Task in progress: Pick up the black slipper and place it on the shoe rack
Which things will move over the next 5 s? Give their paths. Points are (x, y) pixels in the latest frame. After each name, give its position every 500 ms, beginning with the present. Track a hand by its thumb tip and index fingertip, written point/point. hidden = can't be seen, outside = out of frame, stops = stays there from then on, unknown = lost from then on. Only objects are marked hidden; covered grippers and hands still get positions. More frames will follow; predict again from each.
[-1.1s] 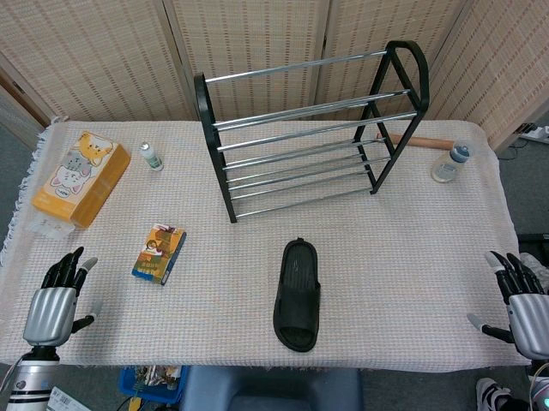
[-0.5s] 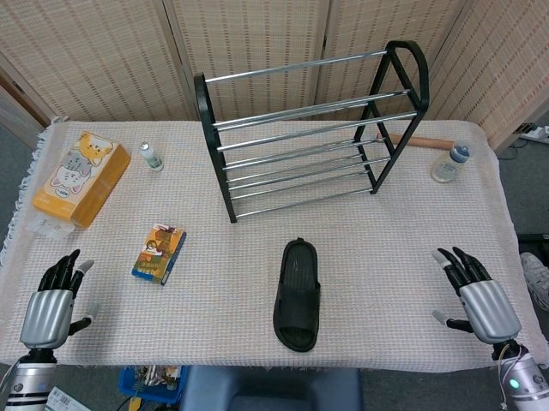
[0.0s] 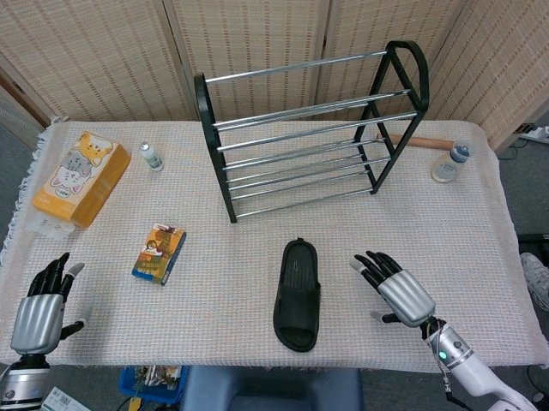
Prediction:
black slipper: (297, 295) (296, 295) (288, 293) (275, 286) (275, 286) (275, 286) (275, 286) (276, 284) (282, 269) (305, 229) (310, 200)
left hand: (91, 308)/(83, 264) (84, 311)/(75, 267) (74, 315)/(64, 272) (69, 316)/(59, 274) (74, 314)/(66, 272) (75, 314)/(67, 272) (74, 315)/(66, 273) stops
right hand: (371, 314)/(350, 262) (328, 321)/(295, 277) (297, 324)/(262, 283) (271, 305)/(240, 259) (300, 291)/(271, 242) (315, 292)/(284, 246) (310, 293)/(279, 250) (309, 289)/(280, 250) (316, 276)/(292, 240) (336, 245)/(321, 205) (334, 221)/(329, 181)

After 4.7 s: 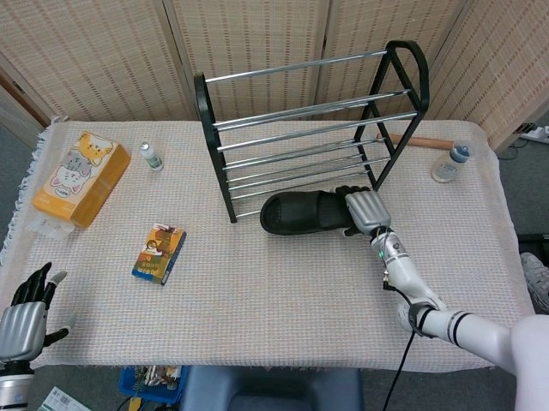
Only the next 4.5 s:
black slipper: (314, 212) (307, 191) (303, 180) (297, 177) (292, 180) (292, 182) (292, 182) (289, 178) (289, 172) (290, 173)
left hand: (75, 314)/(67, 272) (70, 319)/(61, 276) (68, 320)/(60, 278) (67, 323)/(58, 280) (68, 323)/(59, 280) (69, 323)/(60, 281) (70, 322)/(61, 279) (69, 321)/(59, 278) (68, 321)/(58, 278) (71, 318)/(63, 276)
right hand: (342, 232)/(333, 191) (328, 213)/(327, 175) (322, 206)/(326, 166) (315, 203)/(320, 164) (313, 211)/(315, 171) (317, 223)/(316, 176) (327, 231)/(325, 183) (325, 240)/(319, 189) (322, 242)/(314, 192) (341, 238)/(332, 190)

